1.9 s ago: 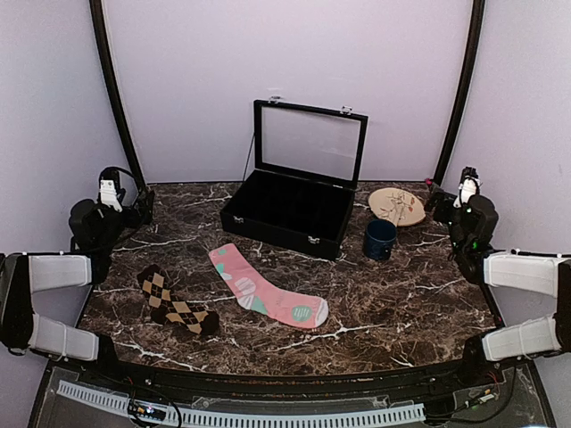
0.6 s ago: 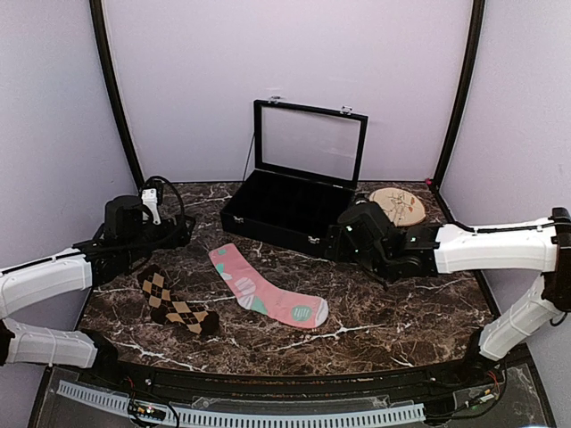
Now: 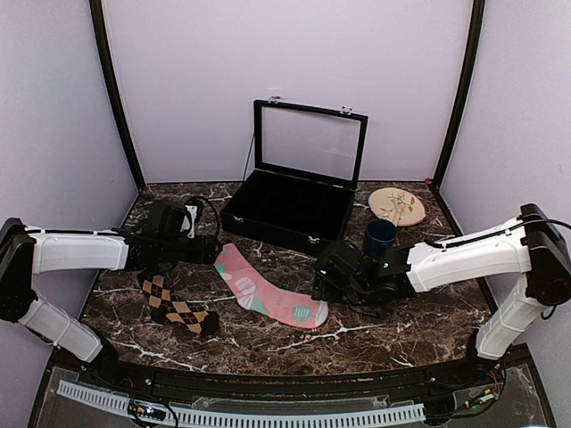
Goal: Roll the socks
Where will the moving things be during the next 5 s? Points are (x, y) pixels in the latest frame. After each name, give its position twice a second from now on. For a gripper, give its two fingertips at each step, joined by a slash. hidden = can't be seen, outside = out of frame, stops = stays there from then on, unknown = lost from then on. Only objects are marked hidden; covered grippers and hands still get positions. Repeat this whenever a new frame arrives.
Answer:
pink patterned sock: (263, 292) (263, 292) (263, 292) (263, 292) (264, 292) (283, 296) (288, 296) (280, 289) (276, 280) (272, 276) (269, 274)
robot's left gripper: (197, 244)/(221, 247) (209, 249)/(233, 251) (209, 255)/(233, 257) (208, 257)/(232, 259) (208, 256)/(232, 257) (214, 259)/(237, 259) (226, 262)/(239, 263) (231, 262)/(238, 263) stops
robot's right gripper: (315, 284)/(346, 290) (316, 303)/(347, 309) (313, 306)/(337, 311) (313, 307)/(325, 311) (323, 309)/(323, 309) (349, 307)/(349, 307) (348, 296)/(348, 296) (317, 274)/(317, 274) (284, 251)/(284, 251) (262, 241)/(262, 241) (253, 247)/(253, 247)

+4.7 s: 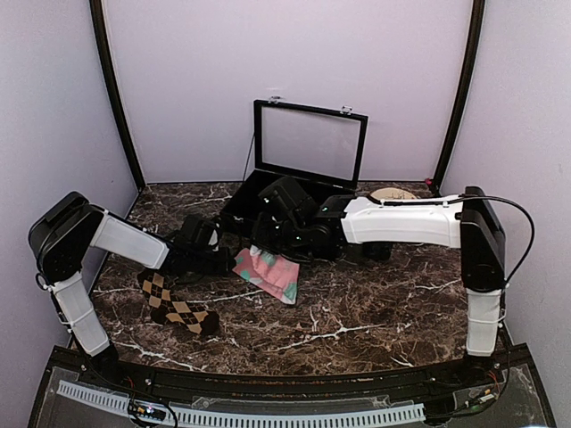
robot's left gripper: (231, 265)/(235, 265) (231, 267)/(235, 267) (231, 268)/(235, 267) (231, 268)/(236, 267) (232, 269)/(236, 268) (232, 269)/(236, 268) (232, 269)/(236, 268) (220, 271)/(228, 270) (224, 257)/(236, 256) (234, 264)/(245, 263) (234, 268)/(244, 266)
robot's right gripper: (256, 240)/(256, 240) (249, 245)/(249, 245) (247, 246)/(247, 246) (245, 249)/(245, 249) (235, 246)/(249, 252) (252, 251)/(270, 259) (262, 256)/(280, 264) (269, 263)/(285, 270) (266, 264)/(282, 270) stops

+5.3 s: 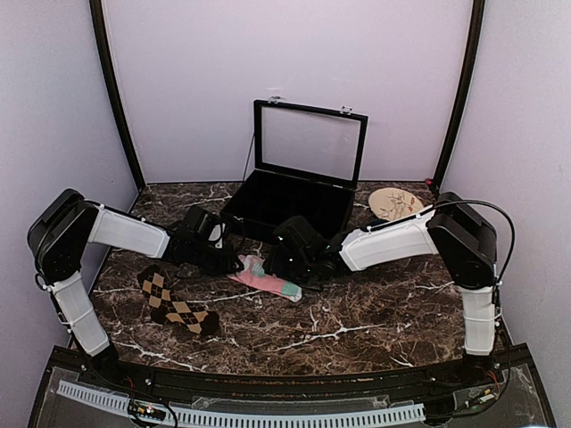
pink patterned sock: (263, 277) (262, 278) (260, 278) (260, 278) (260, 278) (260, 278) (260, 278) (261, 279) (266, 280) (271, 283) (272, 286)
robot's left gripper: (237, 268)/(242, 267) (234, 267)/(234, 267) (229, 269)/(230, 269) (221, 271)/(229, 269) (228, 243)/(232, 241) (252, 261)/(252, 261) (251, 261)/(251, 261) (249, 262)/(249, 262) (258, 260)/(258, 260) (272, 261)/(272, 261) (284, 267)/(284, 267)
robot's right gripper: (264, 265)/(281, 271) (265, 266)/(281, 273) (266, 269)/(281, 276) (266, 268)/(281, 276) (266, 268)/(281, 276) (265, 269)/(280, 276) (265, 269)/(279, 277) (270, 272)/(283, 280) (277, 279)/(291, 287) (270, 293)/(286, 299) (255, 309)/(273, 310)

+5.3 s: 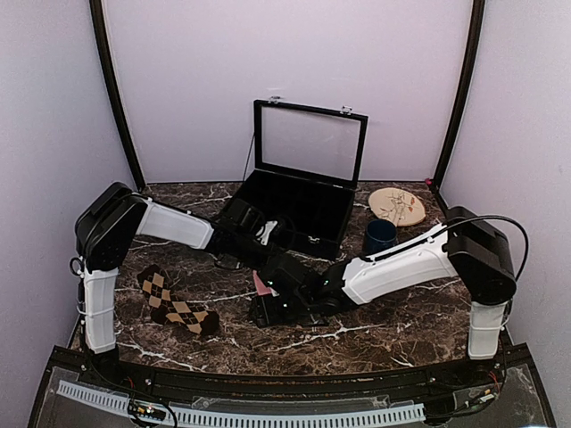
robot's left gripper: (283, 267)/(287, 267) (276, 249)/(285, 250) (260, 254)/(269, 255) (267, 270)/(273, 271) (267, 274)/(274, 275) (268, 275)/(274, 276) (269, 275)/(274, 276) (271, 273)/(276, 275) stops
robot's right gripper: (249, 317)/(273, 313) (236, 305)/(260, 290) (280, 291)/(300, 275) (304, 283)/(324, 275) (304, 288)/(320, 281) (296, 288)/(311, 281) (293, 291)/(308, 283) (287, 303)/(300, 294) (279, 320)/(291, 309) (280, 319)/(293, 303) (269, 311)/(282, 295)

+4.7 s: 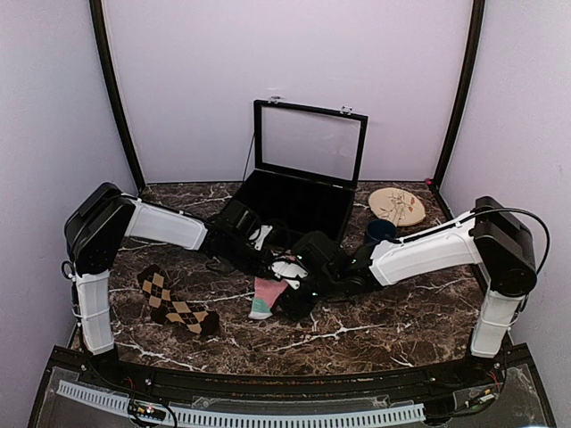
robot's right gripper: (272, 312)/(285, 295) (270, 312)/(283, 296) (275, 317)/(288, 299) (272, 319)/(285, 301) (269, 320)/(281, 302) (263, 323)/(272, 306) (260, 334)/(269, 317) (268, 334)/(278, 317) (275, 327)/(287, 310) (258, 307)/(261, 303) (273, 309)/(275, 307)

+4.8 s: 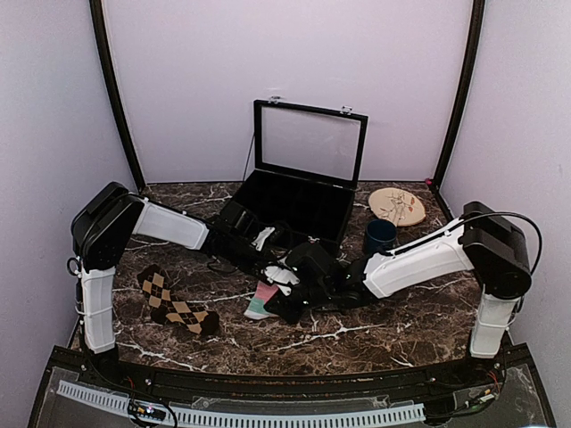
pink patterned sock: (274, 290) (276, 291) (275, 290) (275, 290) (275, 290) (275, 290) (273, 289) (266, 288) (262, 286) (263, 289) (260, 291)
robot's left gripper: (279, 278)/(281, 278) (279, 278)/(281, 278) (278, 277)/(282, 278) (279, 278)/(282, 278) (278, 278)/(282, 278) (278, 278)/(282, 278) (276, 277)/(282, 278) (261, 273)/(270, 274) (251, 269)/(267, 268) (227, 257)/(244, 253) (209, 278)/(223, 272)
robot's right gripper: (266, 308)/(268, 306) (280, 315)/(282, 313) (277, 321)/(287, 311) (259, 325)/(268, 307) (255, 324)/(261, 306) (253, 319)/(257, 307) (254, 317)/(256, 313) (256, 317)/(257, 314) (255, 319)/(256, 316) (253, 323)/(254, 321) (247, 324)/(249, 321)

